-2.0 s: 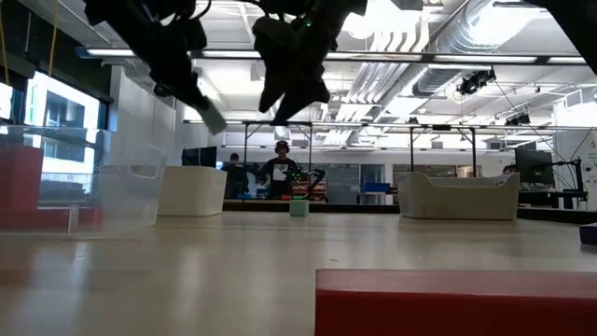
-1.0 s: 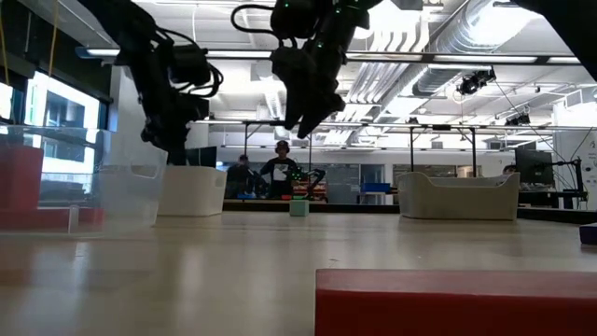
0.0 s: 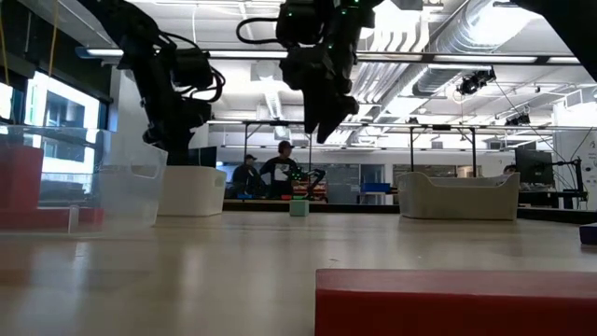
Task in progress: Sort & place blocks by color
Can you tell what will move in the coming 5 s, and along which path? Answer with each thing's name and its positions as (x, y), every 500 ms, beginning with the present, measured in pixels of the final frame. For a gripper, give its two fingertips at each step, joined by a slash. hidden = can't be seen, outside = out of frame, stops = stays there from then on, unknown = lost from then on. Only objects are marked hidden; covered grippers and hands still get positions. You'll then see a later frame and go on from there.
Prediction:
dark blue flat block: (591, 234) (591, 234) (591, 234) (591, 234) (591, 234) (591, 234) (591, 234) (591, 234) (591, 234) (536, 199) (481, 164)
robot's left gripper: (181, 169)/(185, 169) (181, 157)/(186, 157) (203, 130)/(207, 128) (208, 128)/(210, 127) (208, 128)/(211, 127) (208, 128)/(211, 126) (217, 122)/(221, 118) (219, 114)/(222, 106) (216, 109)/(219, 100) (216, 109)/(218, 100) (221, 113)/(222, 107)
robot's right gripper: (309, 134)/(320, 143) (345, 131)/(353, 140) (392, 117)/(389, 129) (434, 110)/(412, 120) (471, 106)/(442, 116) (546, 117)/(505, 127) outside/(560, 181) outside/(582, 217) outside/(587, 236) outside (494, 173)/(487, 175)

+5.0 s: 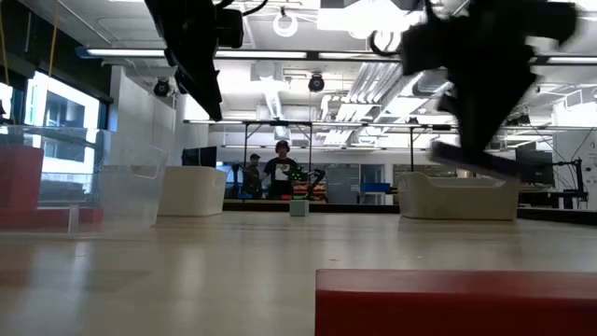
dark blue flat block: (478, 161) (382, 121) (392, 128) (424, 149) (450, 175) hidden hidden hidden hidden hidden hidden
robot's left gripper: (221, 114)/(223, 108) (229, 115)/(231, 111) (230, 116)/(232, 112) (229, 117)/(233, 113) (233, 116)/(238, 111) (243, 109)/(249, 104) (244, 108)/(250, 103) (243, 109)/(250, 104) (247, 105)/(255, 99) (260, 90)/(264, 90) (264, 100)/(268, 101)
robot's right gripper: (480, 167)/(474, 169) (373, 121)/(377, 123) (384, 129)/(389, 128) (417, 146)/(421, 144) (455, 180)/(458, 179) (464, 205)/(468, 203) (463, 207)/(469, 204) (448, 188)/(455, 184) (426, 158)/(438, 158) (387, 118)/(399, 121) (376, 107)/(389, 111)

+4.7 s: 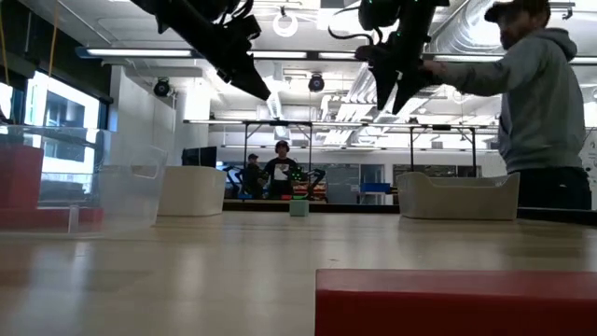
green cube: (298, 208) (298, 208) (298, 208) (298, 208) (298, 208) (298, 208) (298, 208) (298, 208) (297, 208) (290, 171) (271, 111)
robot's left gripper: (261, 92)/(264, 93) (267, 106)/(269, 108) (277, 142)/(277, 145) (294, 148)/(294, 151) (297, 168)/(294, 171) (297, 180)/(294, 184) (292, 198)/(288, 202) (294, 199)/(291, 202) (293, 200)/(293, 200) (286, 175)/(286, 175) (267, 101)/(267, 101)

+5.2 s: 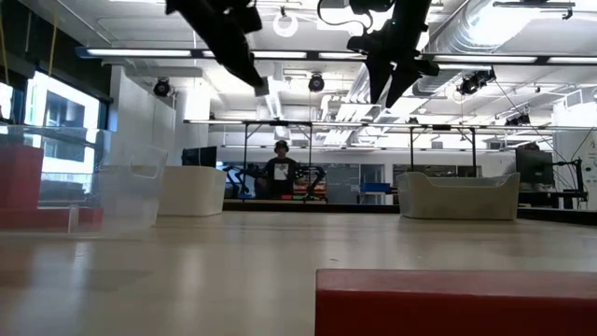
green cube: (261, 87) (226, 95) (205, 108) (188, 128) (165, 152) hidden hidden hidden hidden hidden hidden
robot's left gripper: (257, 84)/(257, 84) (223, 82)/(223, 82) (199, 105)/(199, 105) (188, 119)/(188, 119) (168, 146)/(168, 146) (158, 168)/(158, 168) (164, 183)/(164, 183) (161, 188)/(163, 188) (164, 167)/(167, 167) (186, 118)/(189, 115) (186, 46)/(184, 36)
robot's right gripper: (373, 105)/(386, 108) (373, 105)/(386, 108) (373, 105)/(386, 108) (373, 105)/(386, 108) (373, 105)/(386, 108) (373, 105)/(386, 108) (373, 105)/(386, 108) (373, 105)/(386, 108) (373, 105)/(386, 108) (364, 102)/(376, 106) (358, 99)/(370, 104)

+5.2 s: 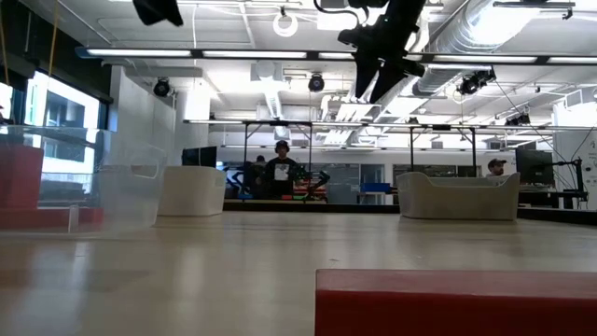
long red block: (463, 306) (463, 306) (463, 306) (463, 306) (463, 306) (463, 306) (463, 306) (463, 306) (463, 306) (463, 302) (394, 216)
robot's left gripper: (180, 18)/(177, 4) outside outside outside outside outside (171, 5)/outside (177, 17)/(179, 8) (179, 20)/(181, 11) (177, 21)/(180, 12) (174, 29)/(177, 17)
robot's right gripper: (357, 99)/(370, 104) (351, 91)/(362, 99) (349, 56)/(359, 73) outside/(371, 19) outside outside/(413, 43) (566, 75)/(458, 132) outside/(495, 245) outside/(514, 331) outside (389, 211)/(378, 208)

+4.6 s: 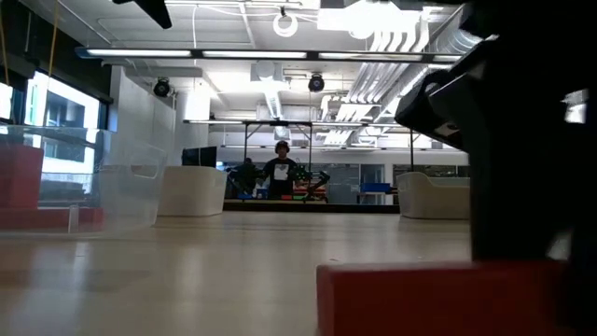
long red block: (463, 301) (377, 194) (292, 87) (268, 34) (268, 26) (260, 10) (258, 7) (258, 7) (247, 13) (192, 36) (138, 70)
robot's left gripper: (176, 23)/(179, 13) (175, 29)/(179, 15) (192, 26)/(199, 11) (223, 17)/outside (243, 11)/outside (244, 15)/(251, 0) (261, 19)/(268, 6) (267, 15)/(268, 13) (267, 14)/(267, 14) (208, 35)/(208, 35) (156, 78)/(156, 78)
robot's right gripper: outside/(516, 316) (368, 191)/(359, 190) (300, 88)/(299, 91) (284, 42)/(284, 43) (281, 39)/(283, 38) (269, 22)/(272, 21) (265, 17)/(269, 16) (265, 18)/(269, 17) (264, 18)/(270, 17) outside outside

